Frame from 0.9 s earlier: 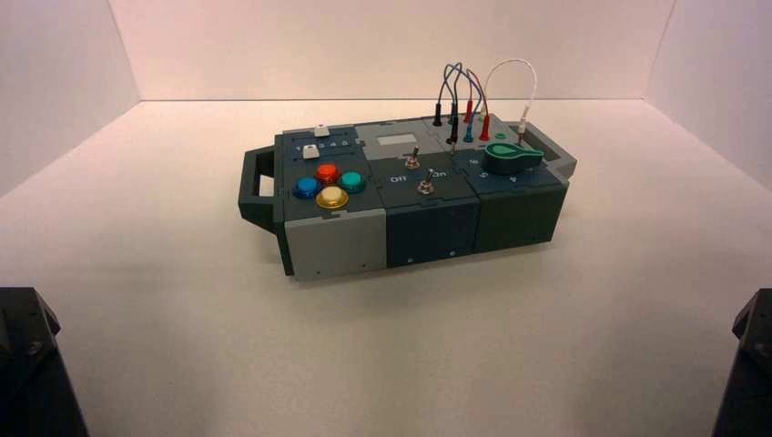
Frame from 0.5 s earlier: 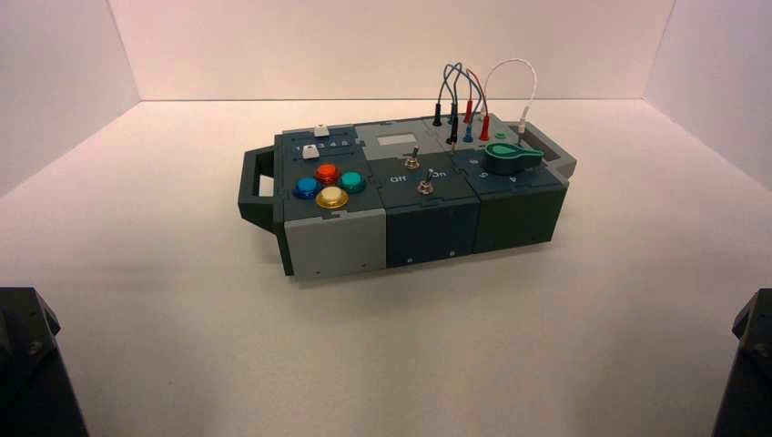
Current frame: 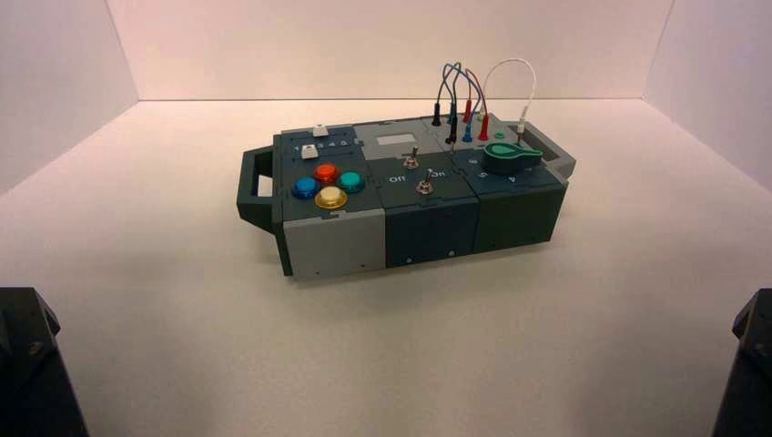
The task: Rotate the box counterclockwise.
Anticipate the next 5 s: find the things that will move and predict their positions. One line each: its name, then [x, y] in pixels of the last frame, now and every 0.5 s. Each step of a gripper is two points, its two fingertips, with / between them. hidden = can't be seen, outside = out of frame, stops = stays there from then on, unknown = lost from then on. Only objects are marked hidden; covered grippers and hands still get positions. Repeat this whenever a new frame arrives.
control box with buttons and wires: [407, 193] [407, 193] [407, 193] [407, 193] [407, 193] [407, 193] [407, 193] [406, 192] [402, 190] [392, 185] [383, 177]
robot's left gripper: outside outside outside [269, 46]/[269, 46] [299, 90]/[299, 90] [304, 115]/[304, 115] [310, 123]/[310, 123] [311, 130]/[311, 130] [315, 134]/[315, 134] [313, 140]/[313, 140] [306, 146]/[306, 146]
robot's right gripper: outside outside [655, 25]/[656, 25] [592, 105]/[593, 105] [579, 163]/[580, 163] [550, 205]/[551, 205] [532, 224]/[533, 224] [529, 236]/[530, 236] [528, 216]/[529, 216] [525, 195]/[526, 195] [508, 181]/[508, 181]

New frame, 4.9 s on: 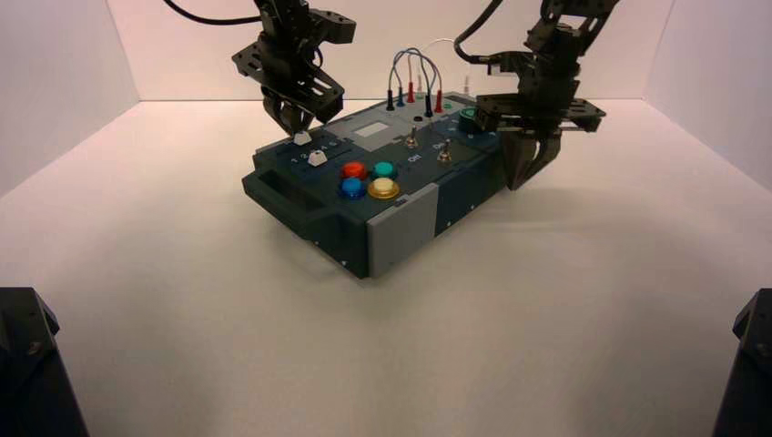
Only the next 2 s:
control box with buttons and wires: [384, 179] [381, 173] [404, 166] [415, 163] [417, 163]
robot's left gripper: [306, 145]/[306, 145] [310, 148]/[310, 148] [325, 154]/[325, 155] [330, 156]/[330, 157] [316, 100]/[316, 100]
robot's right gripper: [511, 186]/[511, 186] [500, 163]/[500, 163] [487, 138]/[487, 138] [487, 136]/[487, 136] [501, 97]/[502, 97]

